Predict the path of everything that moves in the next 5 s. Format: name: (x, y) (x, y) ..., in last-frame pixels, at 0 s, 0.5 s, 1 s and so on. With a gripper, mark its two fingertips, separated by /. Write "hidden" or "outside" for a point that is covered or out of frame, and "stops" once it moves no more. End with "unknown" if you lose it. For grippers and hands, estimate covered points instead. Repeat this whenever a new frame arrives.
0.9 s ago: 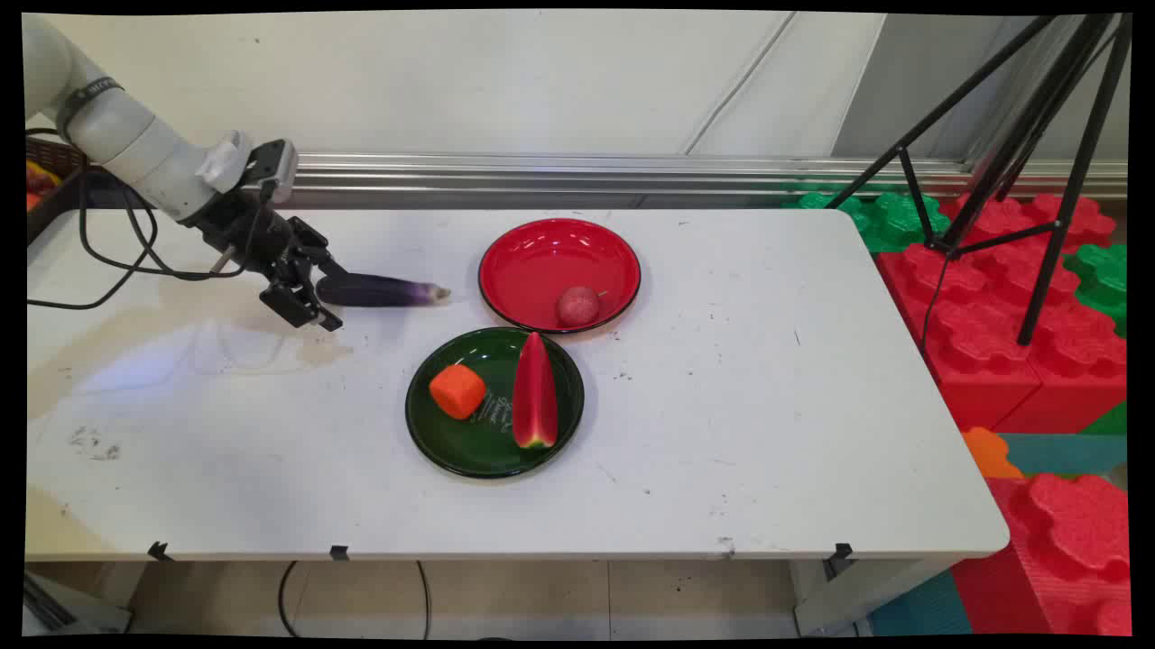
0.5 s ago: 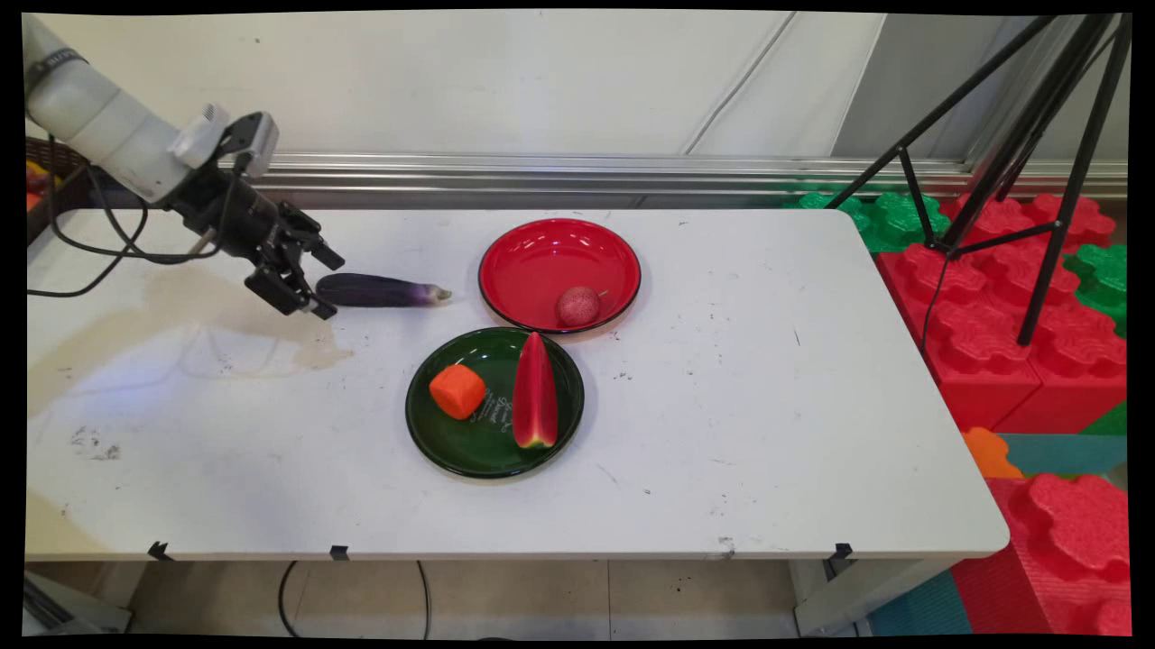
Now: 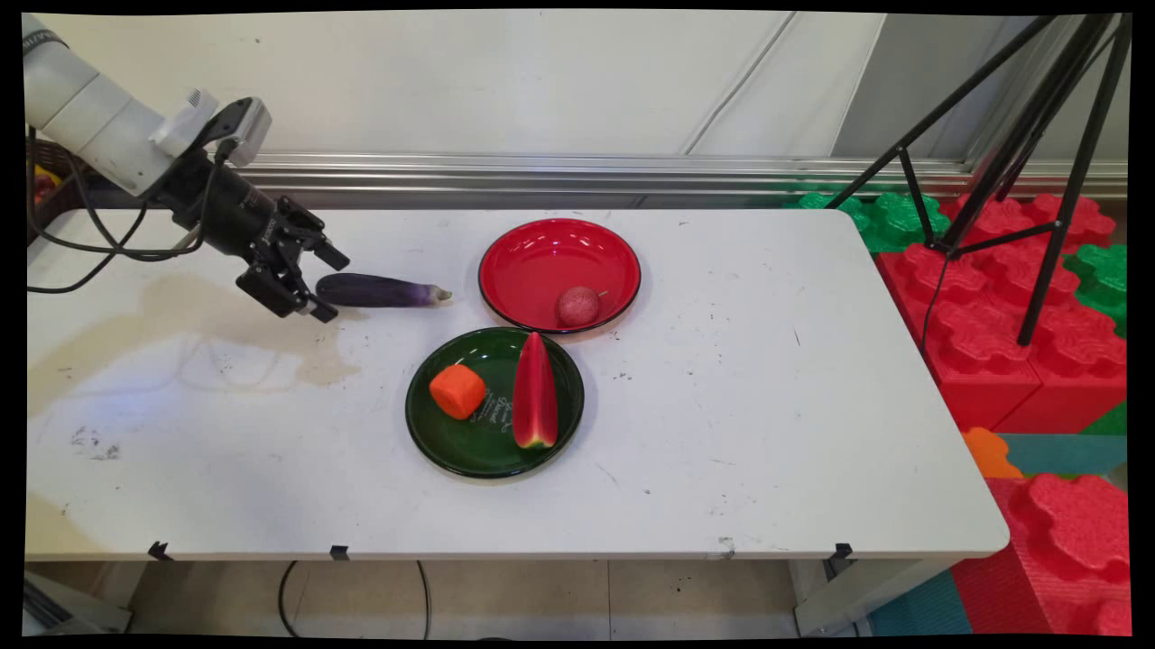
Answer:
orange toy fruit: (458, 391) (458, 391) (458, 391) (458, 391) (458, 391) (458, 391) (461, 391) (458, 384) (443, 369) (417, 359) (392, 349)
robot gripper: (332, 317)/(345, 265) (354, 344)/(365, 285) (386, 378)/(404, 318) (410, 398)/(435, 339) (427, 406)/(450, 347) (446, 410)/(465, 357) (458, 405)/(471, 367) (455, 397)/(466, 359) (441, 383)/(448, 345) (418, 373)/(423, 336) (395, 362)/(398, 327)

